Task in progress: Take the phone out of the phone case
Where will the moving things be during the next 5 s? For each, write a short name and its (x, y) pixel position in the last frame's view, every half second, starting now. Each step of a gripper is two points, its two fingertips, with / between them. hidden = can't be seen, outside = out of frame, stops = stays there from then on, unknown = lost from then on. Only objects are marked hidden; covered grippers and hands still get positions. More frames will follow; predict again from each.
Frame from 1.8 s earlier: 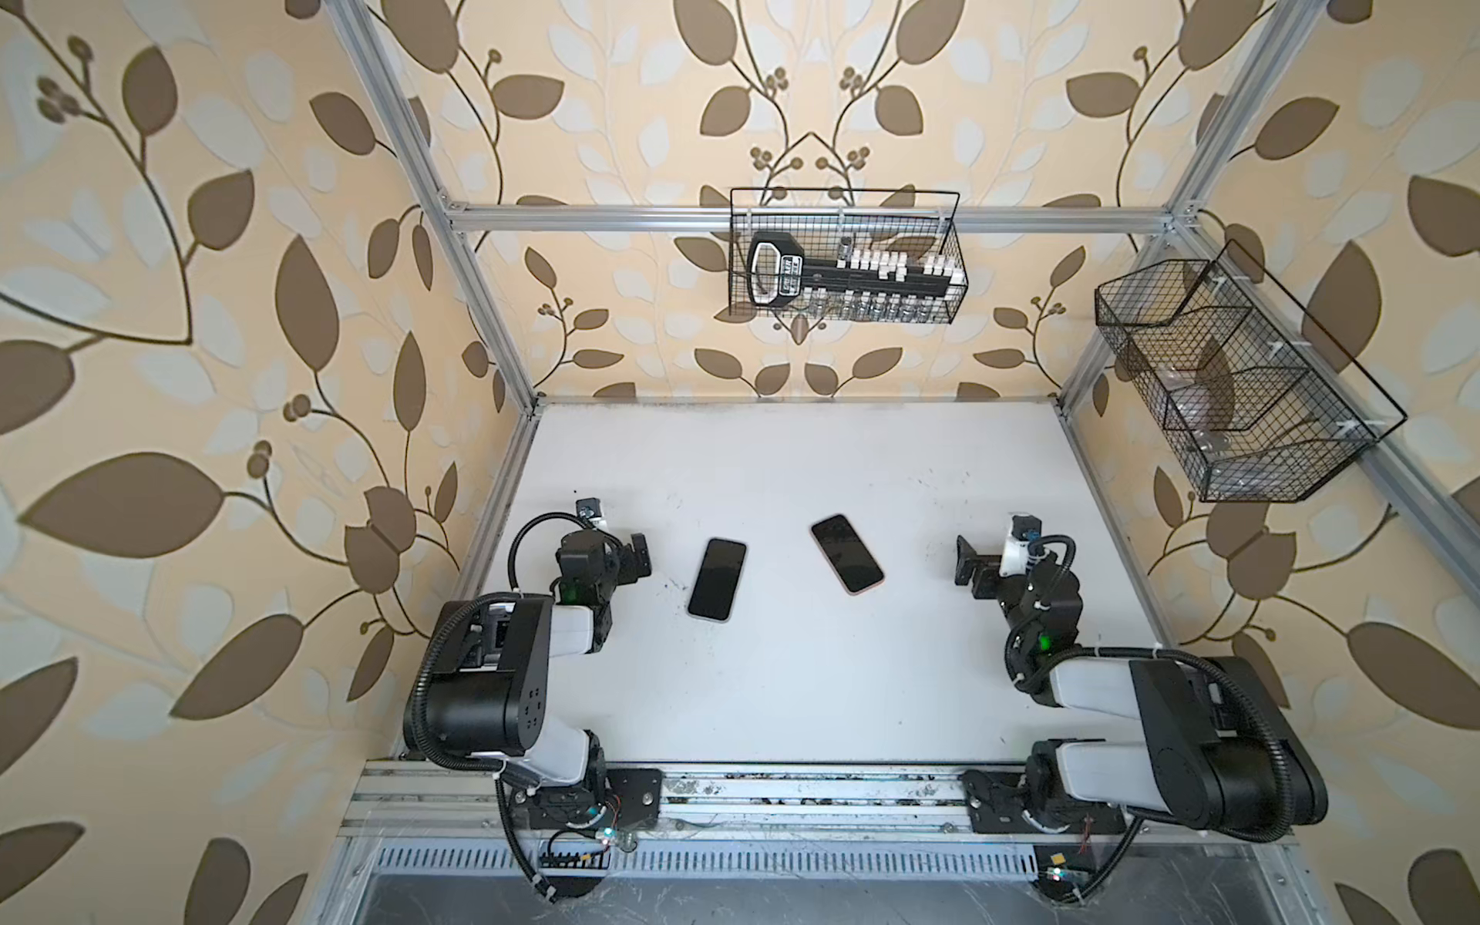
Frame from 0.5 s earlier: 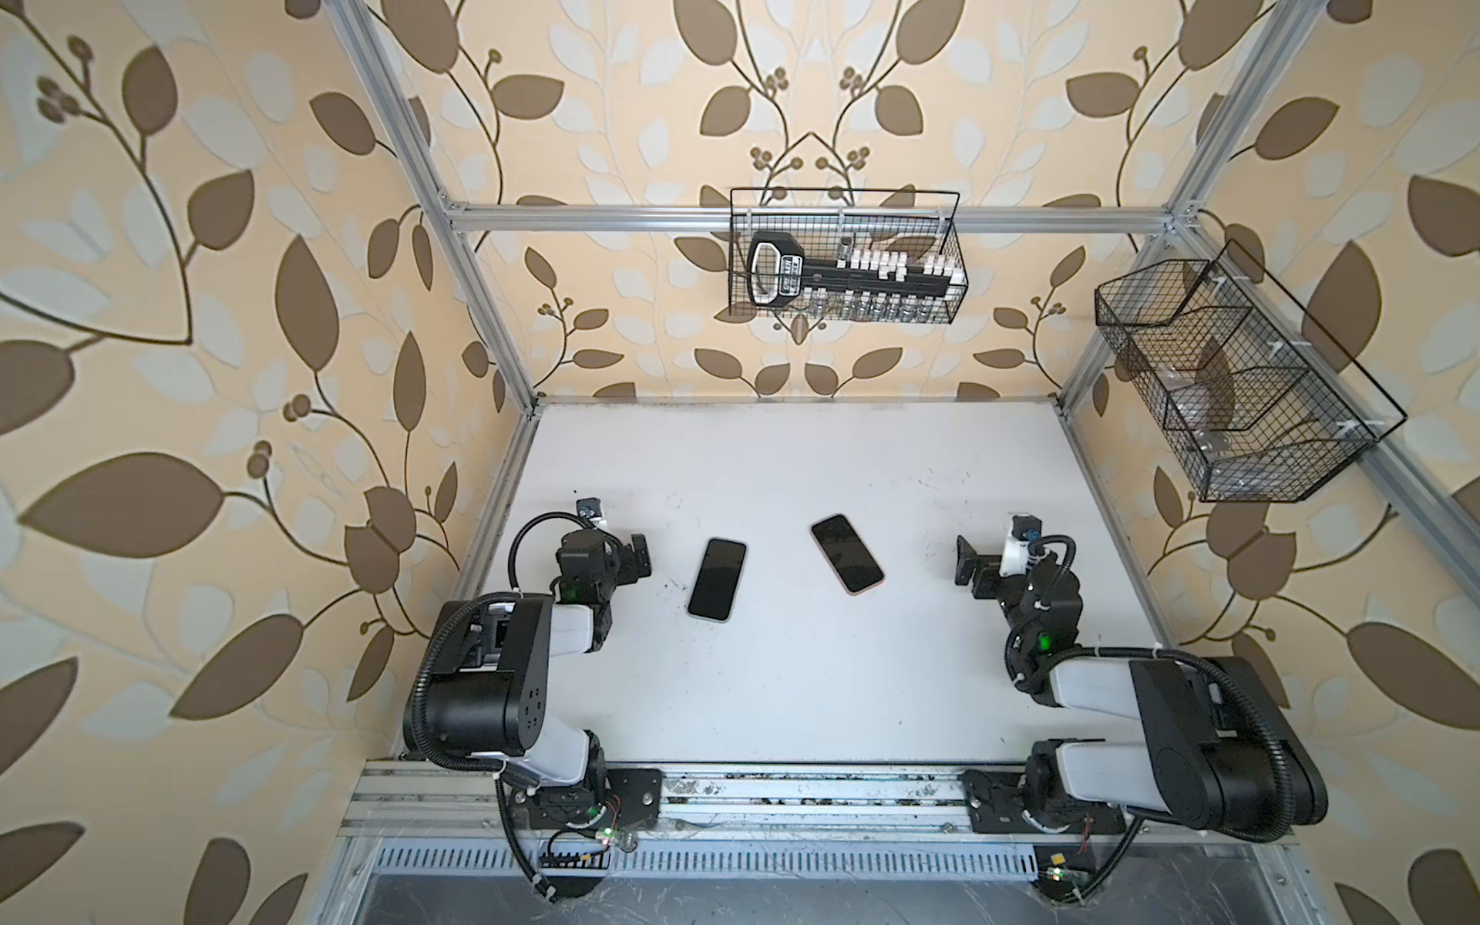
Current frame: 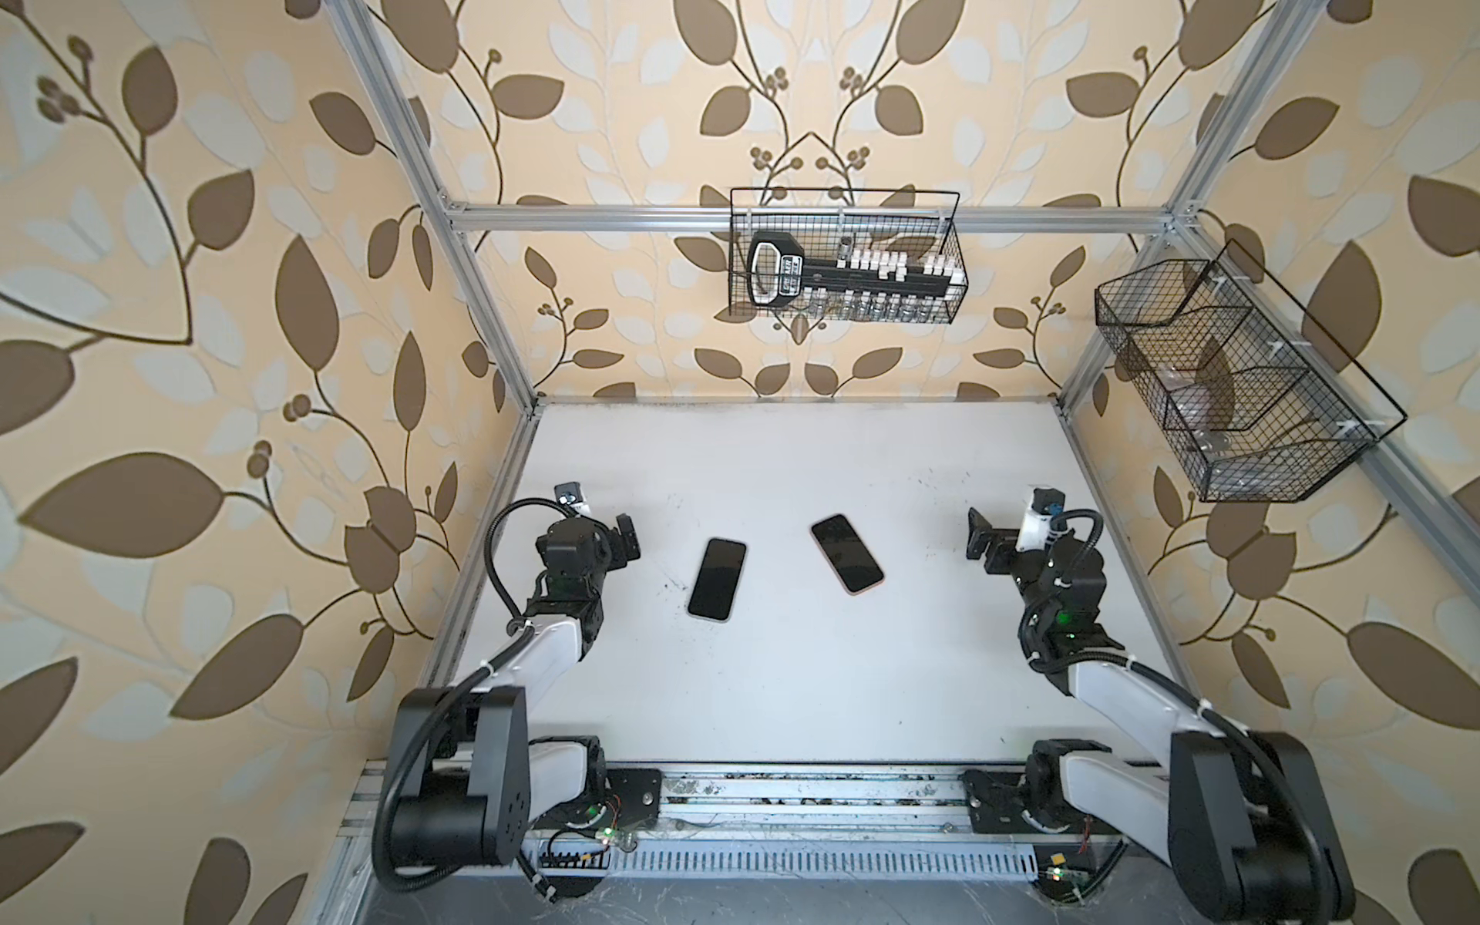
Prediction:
robot's left gripper: (566, 532)/(623, 519) (559, 468)/(617, 440) (630, 487)/(690, 475) (624, 504)/(685, 496) stops
robot's right gripper: (972, 512)/(1032, 513) (957, 443)/(1018, 442) (862, 504)/(915, 485) (836, 571)/(879, 549) (826, 560)/(869, 540) (824, 553)/(867, 534) (825, 555)/(867, 537) (828, 564)/(870, 546) (829, 564)/(868, 546) stops

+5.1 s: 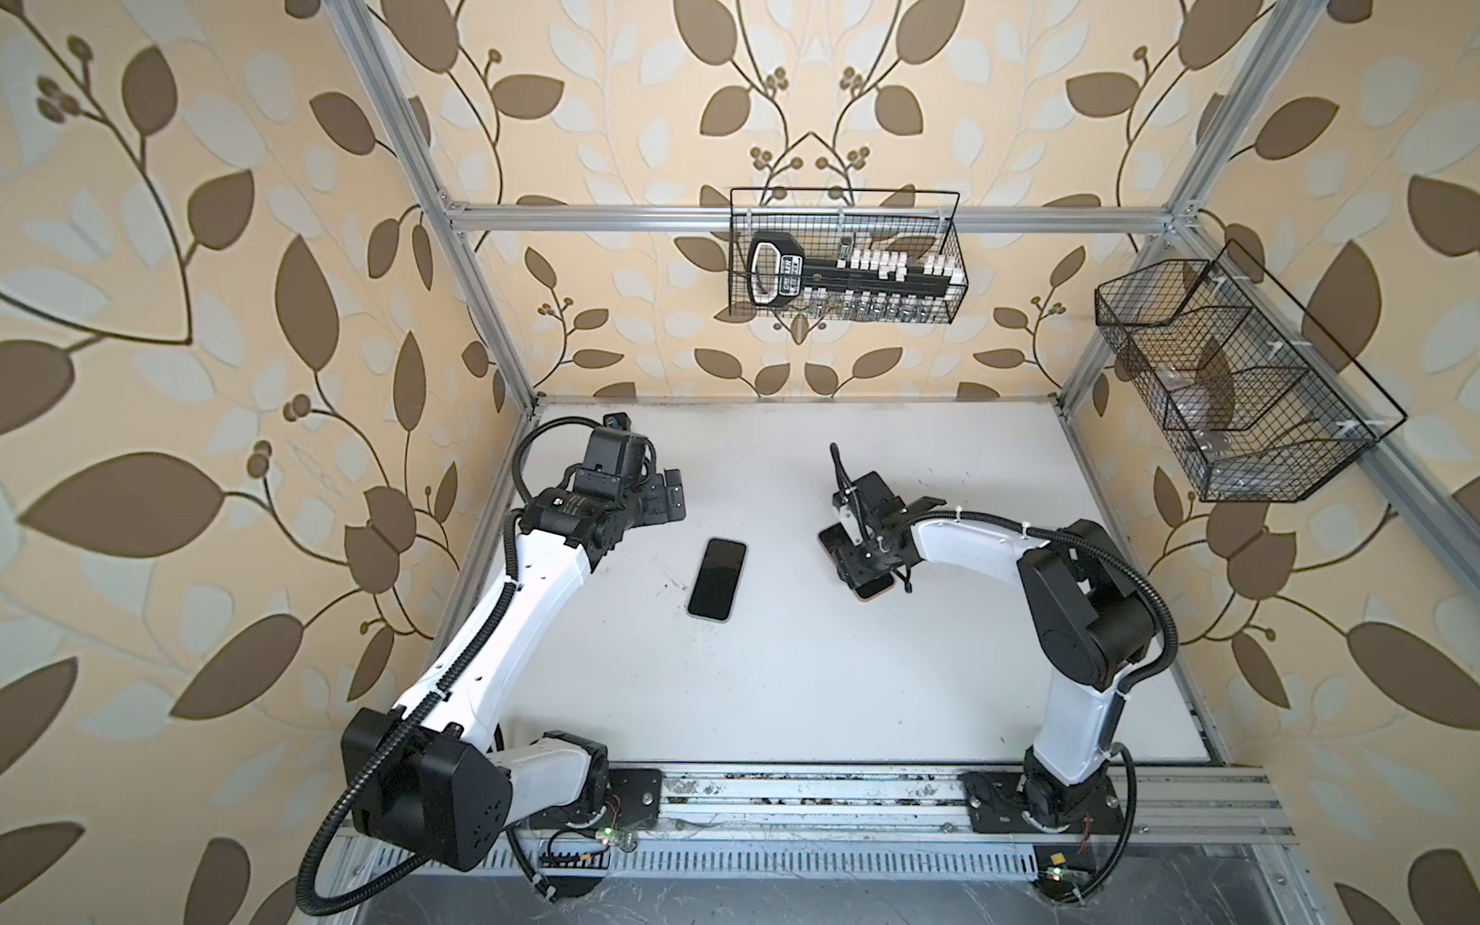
black phone in pink case: (856, 562) (861, 560) (858, 555) (843, 550) (822, 549) (812, 541) stops
robot's left gripper: (613, 500)/(676, 492) (621, 504)/(682, 496) (674, 526)/(724, 504) (718, 526)/(755, 490) (748, 528)/(779, 498) (758, 533)/(781, 509) (766, 524)/(782, 508) (768, 529)/(783, 517) (772, 525)/(786, 514) stops
robot's right gripper: (843, 573)/(876, 557) (850, 571)/(882, 555) (847, 568)/(880, 553) (834, 563)/(867, 544) (809, 566)/(840, 543) (801, 560)/(832, 536) stops

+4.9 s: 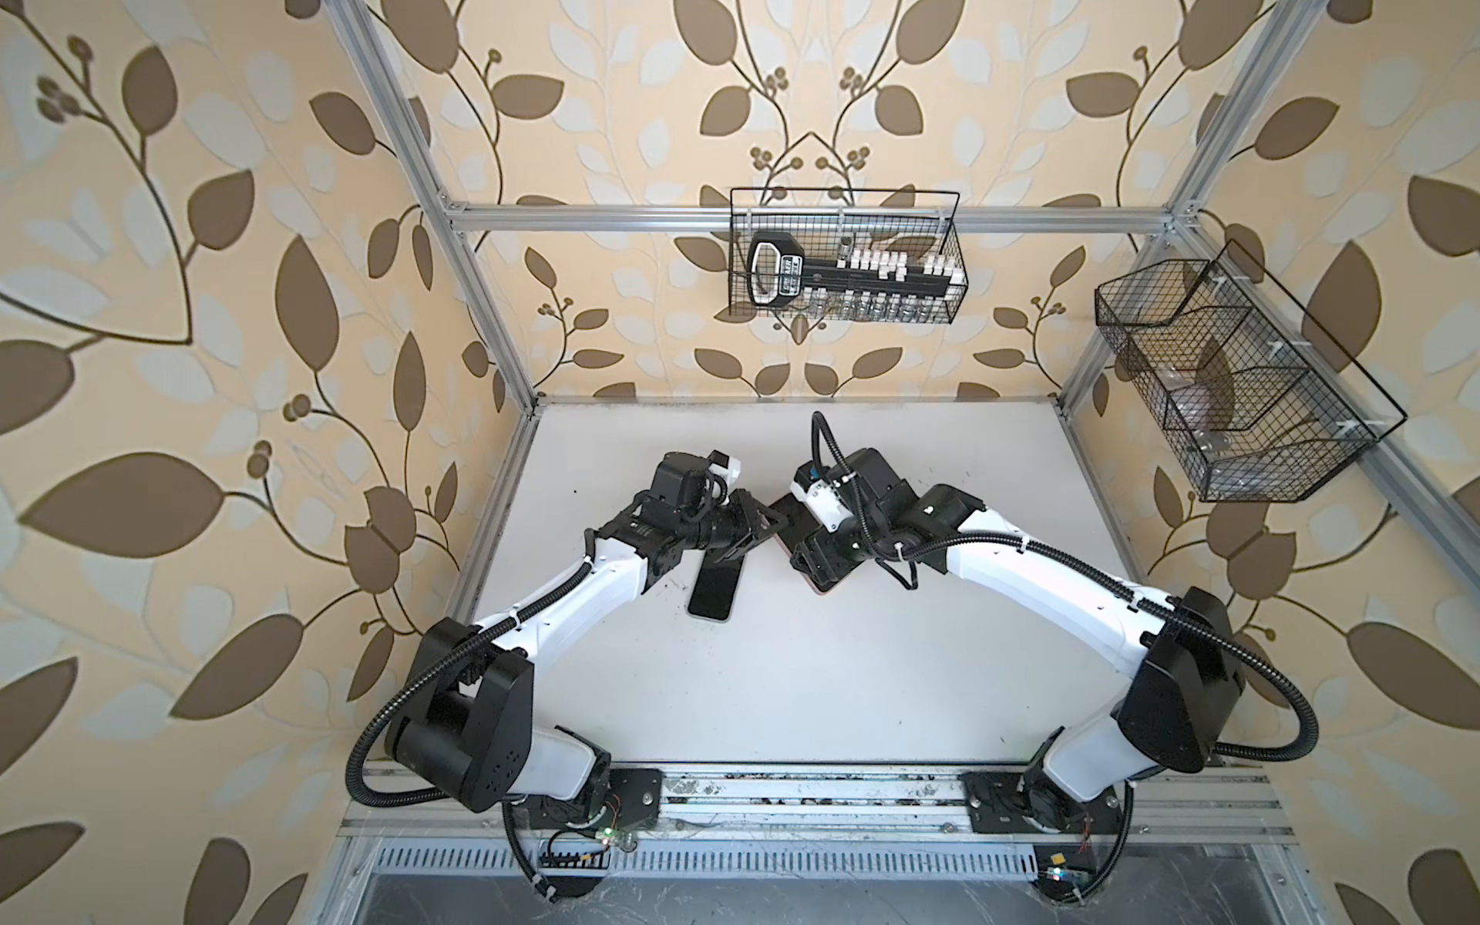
black phone in pink case: (807, 543) (802, 546) (800, 546) (800, 506) (807, 460) (822, 437) stops
robot's left gripper: (781, 527)/(786, 522) (779, 529)/(783, 525) (779, 530)/(782, 527) (774, 490)/(777, 487) (780, 445)/(781, 443) (799, 430)/(799, 427) stops
robot's right gripper: (795, 562)/(826, 540) (791, 558)/(819, 539) (793, 544)/(822, 525) (856, 508)/(886, 505) (873, 507)/(889, 508) (857, 523)/(862, 513) (842, 506)/(847, 502) stops

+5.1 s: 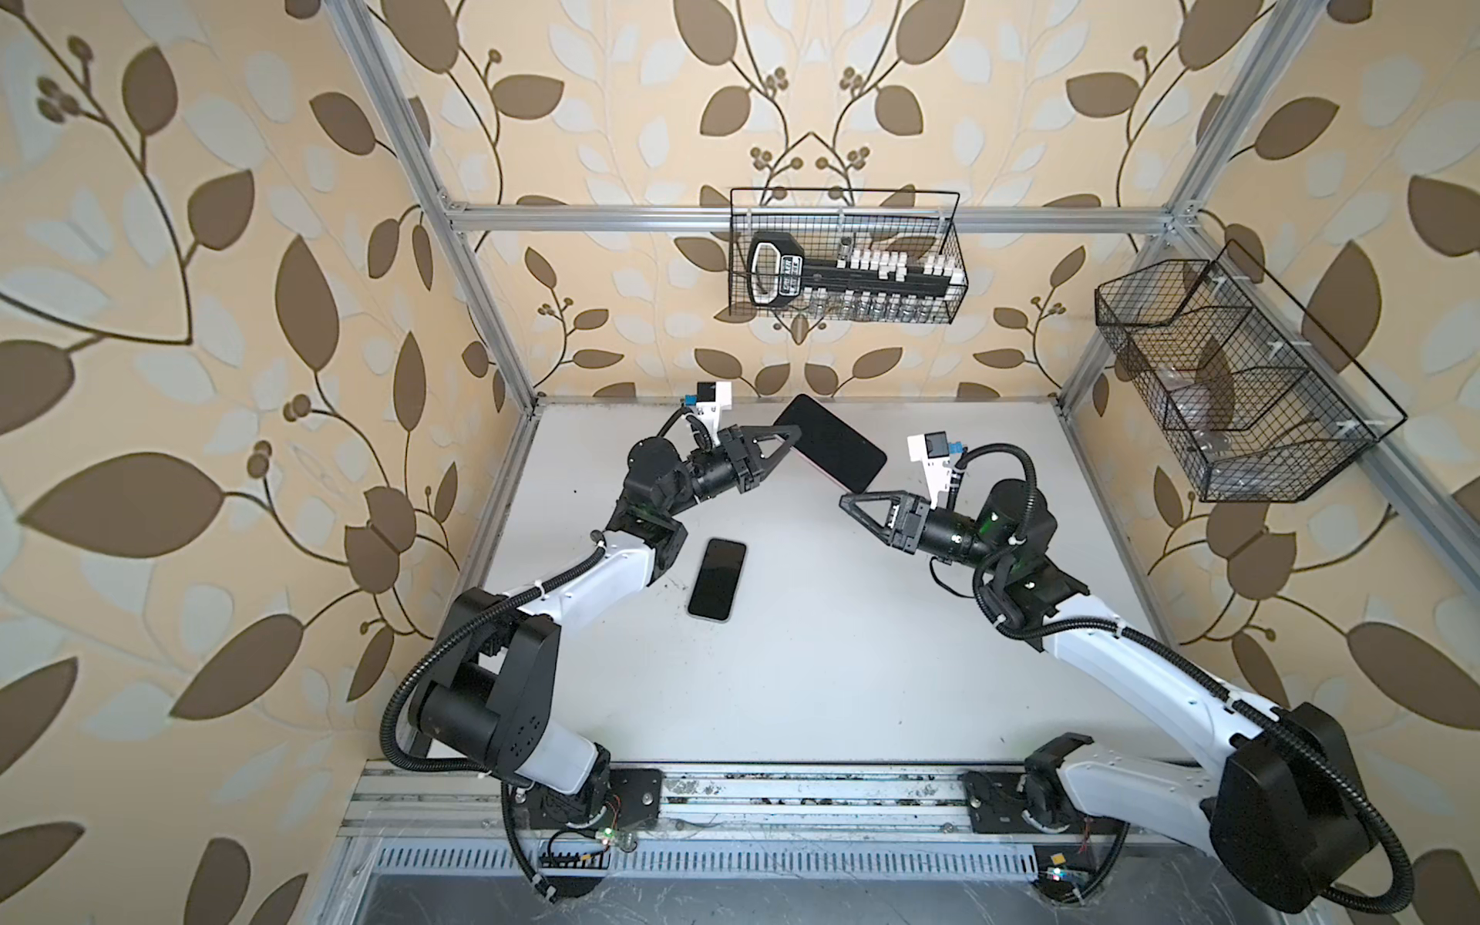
robot's right gripper: (841, 501)/(845, 500) (836, 496)/(840, 495) (835, 488)/(839, 487) (837, 487)/(839, 486) (841, 483)/(842, 482) (841, 488)/(844, 487) (842, 491)/(847, 488) (842, 496)/(849, 490) (862, 487)/(871, 479) (864, 495)/(872, 496) (847, 478)/(850, 479)

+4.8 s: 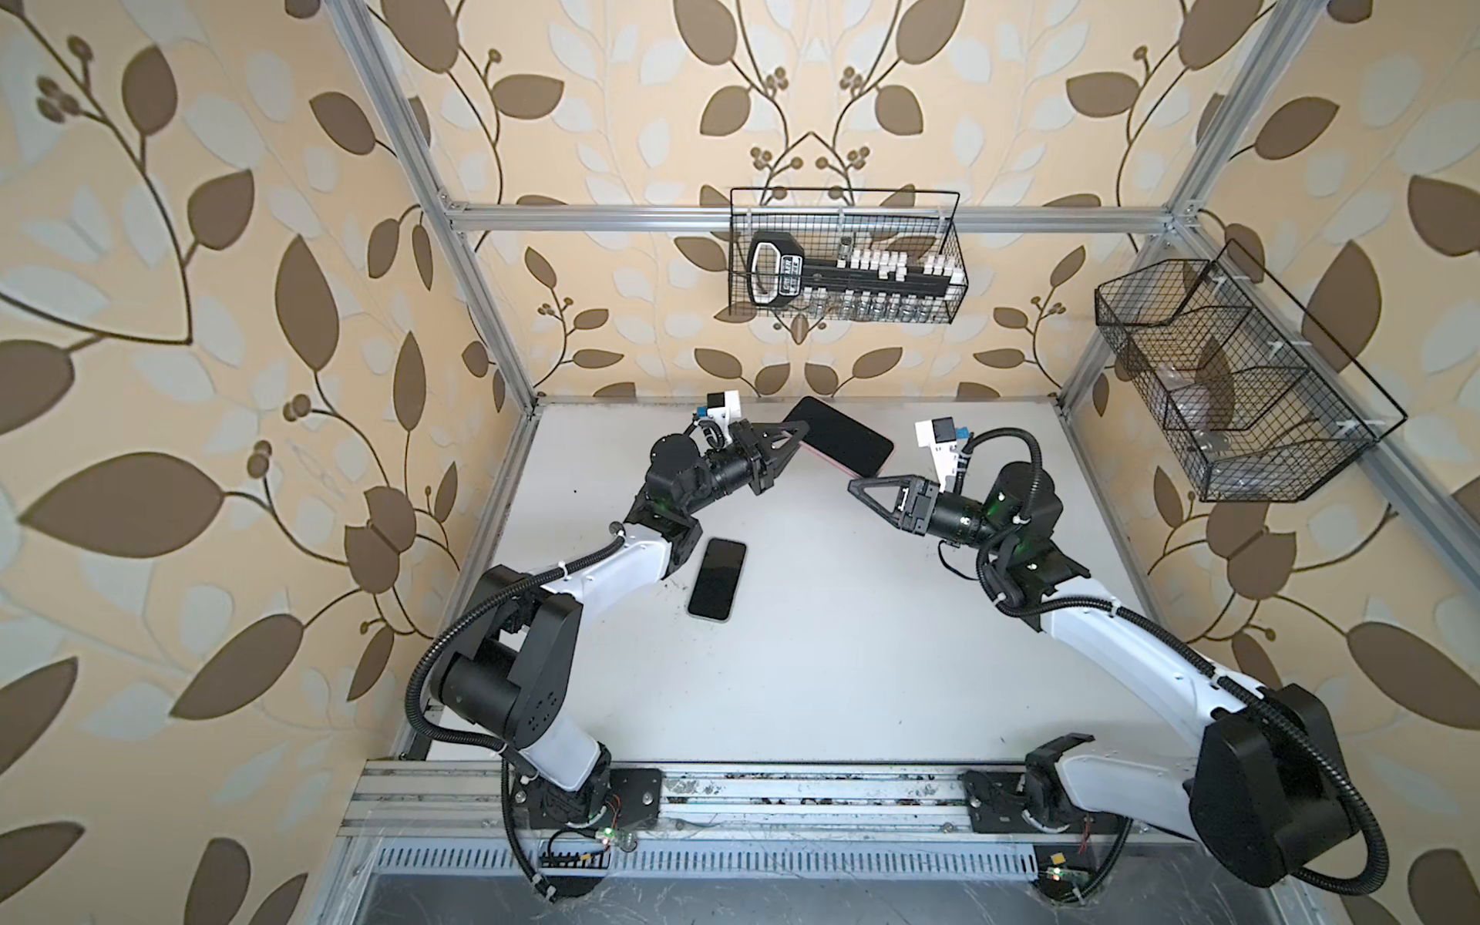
robot's right gripper: (851, 485)/(854, 487) (843, 478)/(846, 479) (845, 478)/(847, 478) (852, 476)/(854, 475) (853, 476)/(856, 474) (855, 478)/(860, 475) (858, 481)/(862, 476) (859, 483)/(864, 477) (862, 490)/(866, 486) (872, 491)/(880, 482) (894, 491)/(905, 478)

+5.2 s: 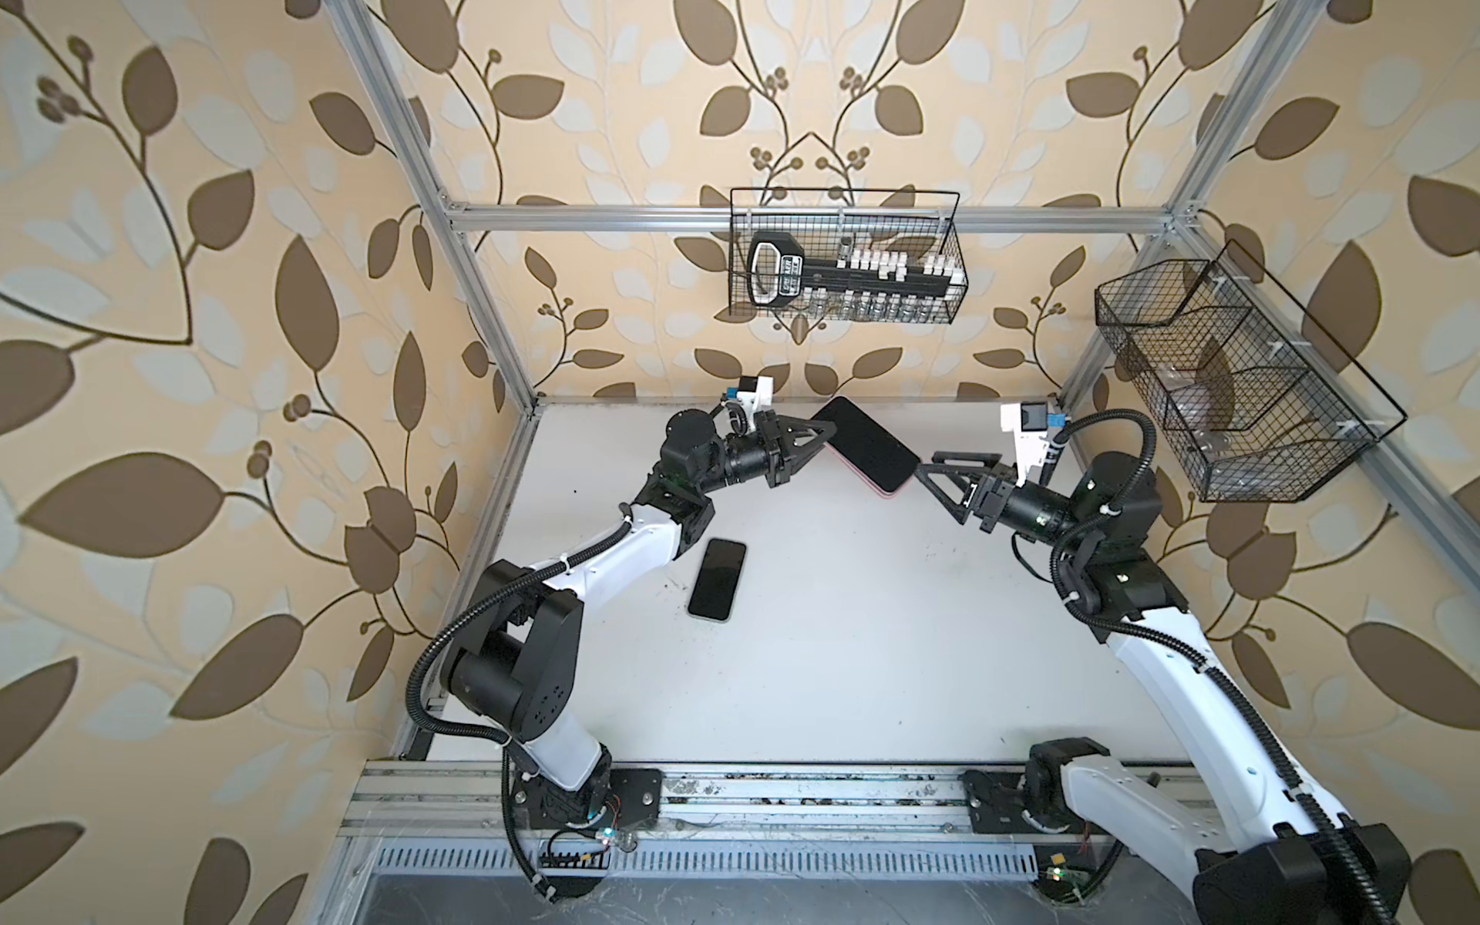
black phone in pink case: (865, 446) (842, 472) (795, 495) (787, 510) stops
robot's left gripper: (833, 431)/(834, 427) (822, 446)/(824, 445) (781, 465)/(782, 466) (776, 486)/(777, 488) (777, 485)/(778, 487) (780, 486)/(781, 488) stops
robot's right gripper: (918, 469)/(933, 458) (928, 438)/(944, 433) (864, 503)/(877, 480) (834, 550)/(843, 519) (822, 565)/(828, 534) (816, 565)/(820, 537) (811, 565)/(814, 541) (813, 571)/(814, 554) (817, 567)/(817, 560) (822, 568)/(822, 564) (820, 581)/(819, 576)

